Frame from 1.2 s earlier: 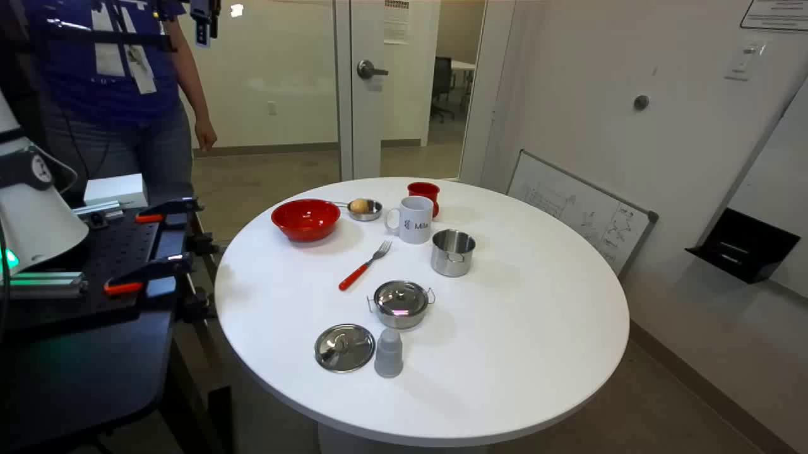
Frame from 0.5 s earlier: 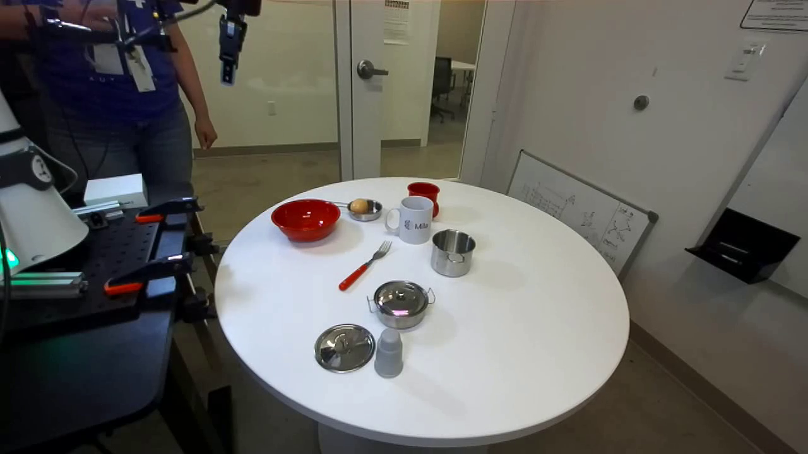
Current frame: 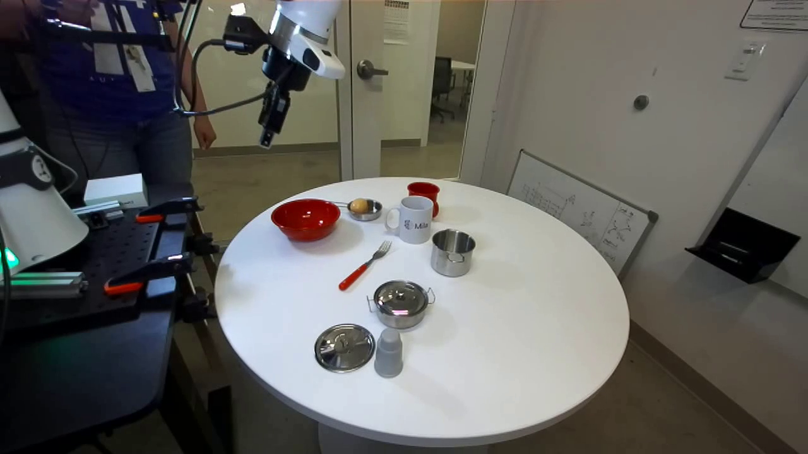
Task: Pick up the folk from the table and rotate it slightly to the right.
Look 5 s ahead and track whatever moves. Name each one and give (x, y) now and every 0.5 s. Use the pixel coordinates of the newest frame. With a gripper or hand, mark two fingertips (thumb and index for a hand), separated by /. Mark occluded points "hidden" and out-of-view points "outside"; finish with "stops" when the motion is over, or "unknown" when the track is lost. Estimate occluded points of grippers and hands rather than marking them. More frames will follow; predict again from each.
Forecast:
black robot gripper: (265, 148)/(264, 125) (275, 148)/(273, 125) (303, 179)/(293, 159) (332, 199)/(320, 177) (339, 217)/(324, 194) (348, 244)/(322, 221) (364, 274)/(327, 250) (366, 272)/(329, 250) (367, 273)/(332, 249) (365, 278)/(333, 255) (364, 279)/(341, 263)
human hand on the left: (86, 4)/(97, 9) outside outside outside outside outside (68, 3)/(78, 9) (69, 4)/(79, 10) (73, 4)/(84, 10) (81, 3)/(92, 8) (79, 3)/(91, 8)

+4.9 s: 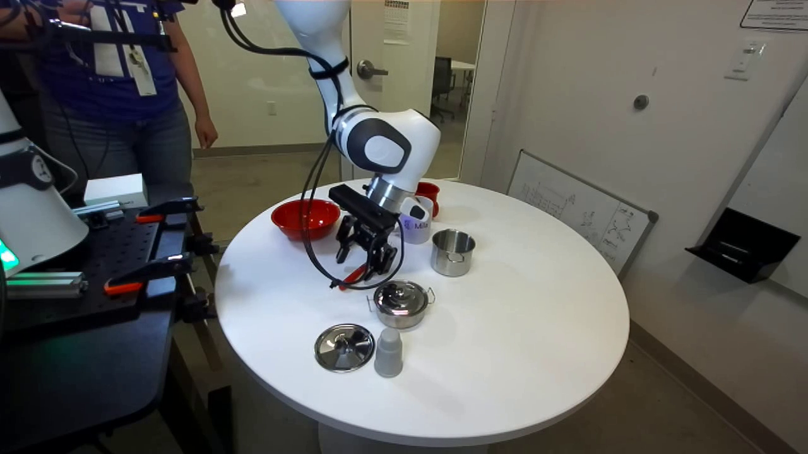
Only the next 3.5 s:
fork with red handle: (365, 266) (364, 266) (362, 265) (364, 253) (367, 247) (374, 262) (384, 271) (385, 275)
black robot gripper: (365, 280)/(340, 262) (357, 276)/(347, 269) (356, 272)/(349, 267) (358, 259)/(352, 254) (357, 253)/(353, 247) (354, 266)/(355, 258) (362, 271)/(364, 263) (361, 274)/(367, 263)

